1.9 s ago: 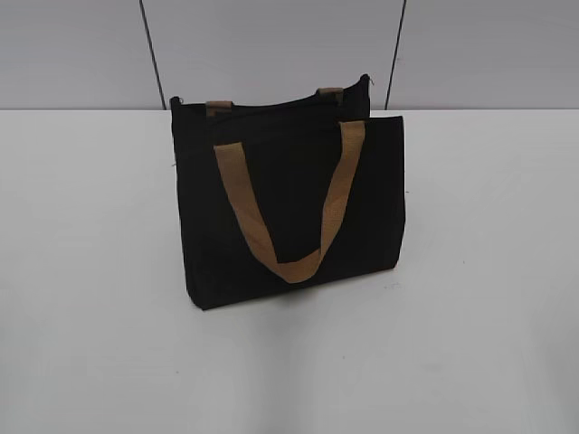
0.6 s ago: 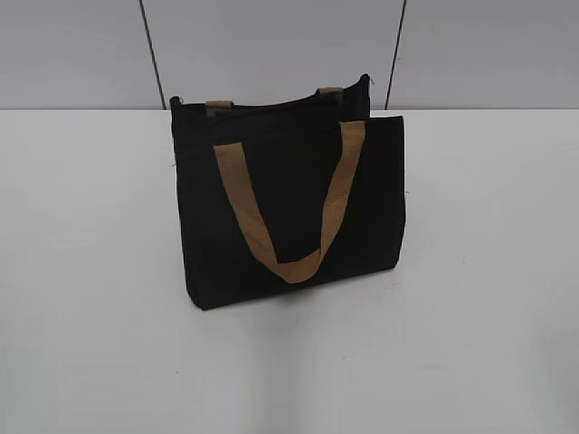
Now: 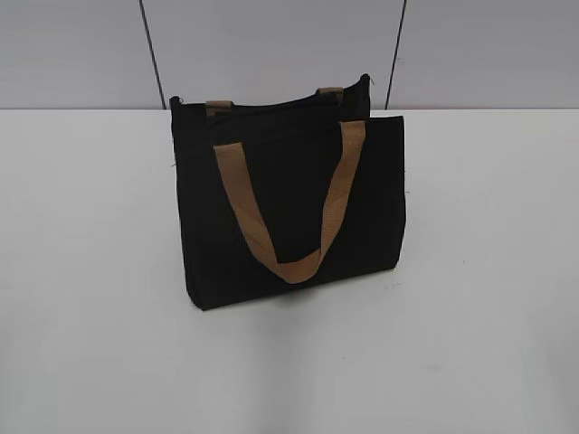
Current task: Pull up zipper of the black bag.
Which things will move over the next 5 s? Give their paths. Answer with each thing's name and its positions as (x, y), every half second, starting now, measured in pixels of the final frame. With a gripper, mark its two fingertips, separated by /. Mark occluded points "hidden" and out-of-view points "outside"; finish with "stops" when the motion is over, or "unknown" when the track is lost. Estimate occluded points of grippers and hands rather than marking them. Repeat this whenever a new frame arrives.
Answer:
robot's left gripper: outside outside outside outside/(22, 191) (91, 199)/(110, 223) (154, 191)/(165, 214) (188, 214)/(197, 239) (196, 203)/(205, 229) (195, 209)/(201, 227) (191, 204)/(192, 206) (163, 149)/(164, 151)

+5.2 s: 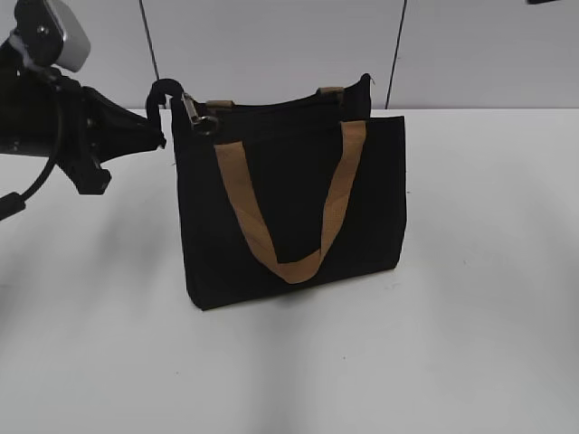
metal zipper pull with ring: (199, 116) (197, 122) (194, 121) (192, 121) (185, 126) (189, 123) (191, 117) stops
robot's left gripper: (157, 136)/(158, 138) (148, 110)/(149, 112) (133, 89)/(134, 91) (131, 85)/(132, 87) (131, 85)/(132, 87) (131, 85)/(132, 87) (122, 63)/(123, 65) stops
robot's right gripper: outside (282, 37)/(306, 13) (195, 114)/(218, 87) (192, 130)/(216, 107) (183, 146)/(199, 131) (182, 114)/(196, 101) (181, 116)/(198, 100) (184, 120)/(200, 104) (186, 132)/(209, 107) (193, 128)/(203, 118) (198, 117)/(198, 117)

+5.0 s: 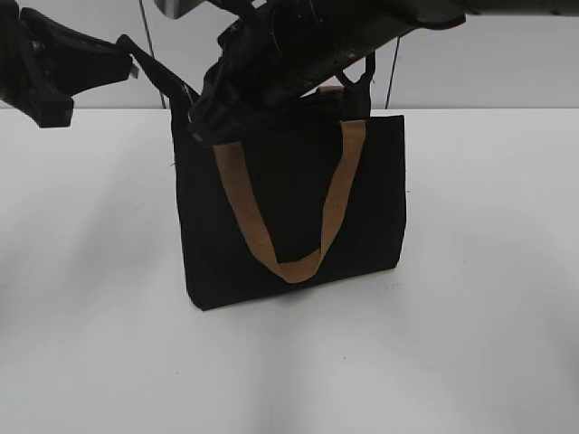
metal zipper pull with ring: (194, 114) (199, 116) (194, 126) (239, 112) (310, 99) (347, 97) (339, 109) stops
robot's left gripper: (125, 62)/(126, 64) (114, 119)/(115, 121) (91, 153)/(92, 155) (89, 155)/(90, 157) (79, 167)/(80, 168) (71, 165)/(72, 166) (64, 125)/(95, 149) (29, 110)/(73, 117) outside outside outside
robot's right gripper: (198, 117)/(198, 117) (202, 121)/(202, 121) (219, 120)/(219, 120) (264, 98)/(264, 98) (352, 86)/(352, 86) (380, 85)/(380, 85) (384, 99)/(408, 83) (419, 89)/(448, 71) (517, 83)/(556, 62) (566, 101)/outside outside

